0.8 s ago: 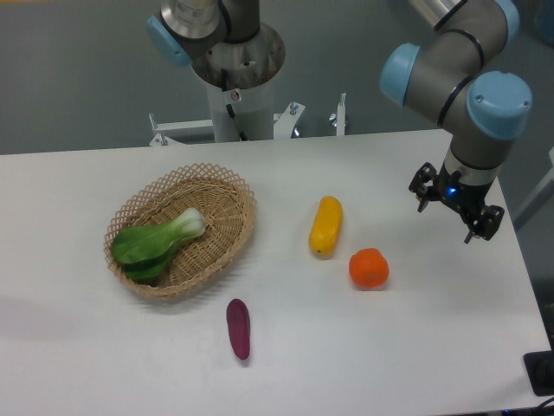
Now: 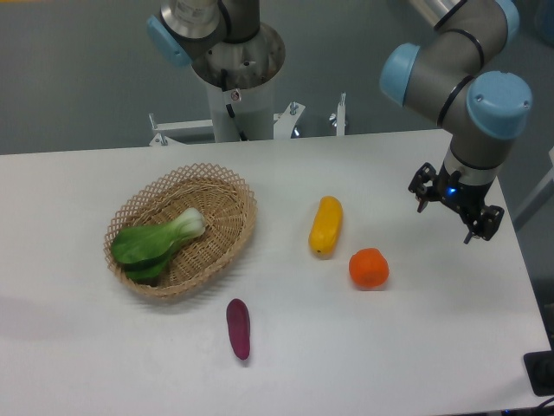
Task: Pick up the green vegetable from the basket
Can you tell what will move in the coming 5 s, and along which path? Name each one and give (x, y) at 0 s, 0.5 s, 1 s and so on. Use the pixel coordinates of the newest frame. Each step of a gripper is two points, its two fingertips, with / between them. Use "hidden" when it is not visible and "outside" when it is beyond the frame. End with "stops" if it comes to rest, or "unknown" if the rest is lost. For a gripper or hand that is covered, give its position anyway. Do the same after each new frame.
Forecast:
green bok choy: (156, 244) (156, 244) (156, 244) (156, 244) (156, 244) (156, 244) (158, 244) (163, 240) (167, 229) (224, 235) (325, 237)
gripper: (466, 239)/(424, 210) (454, 246)/(411, 219) (418, 265)/(375, 238) (320, 281)/(283, 249) (235, 266)/(203, 233) (184, 257)/(154, 223) (180, 257)/(149, 226) (171, 252)/(154, 236) (160, 233)/(160, 233) (210, 249)/(208, 248) (325, 247)/(322, 246)

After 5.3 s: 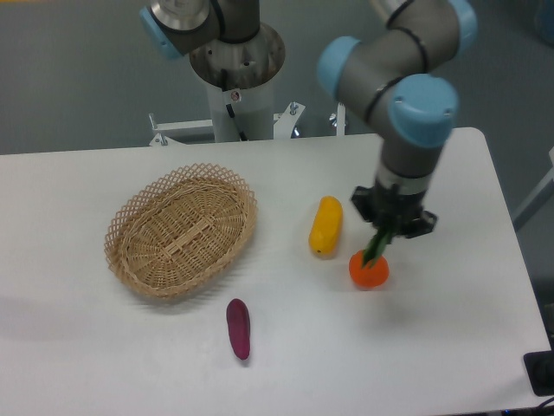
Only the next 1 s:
green bok choy: (387, 231) (409, 226) (432, 221)
gripper: (387, 238)/(384, 237) (433, 226)/(430, 225) (438, 226)/(436, 225)

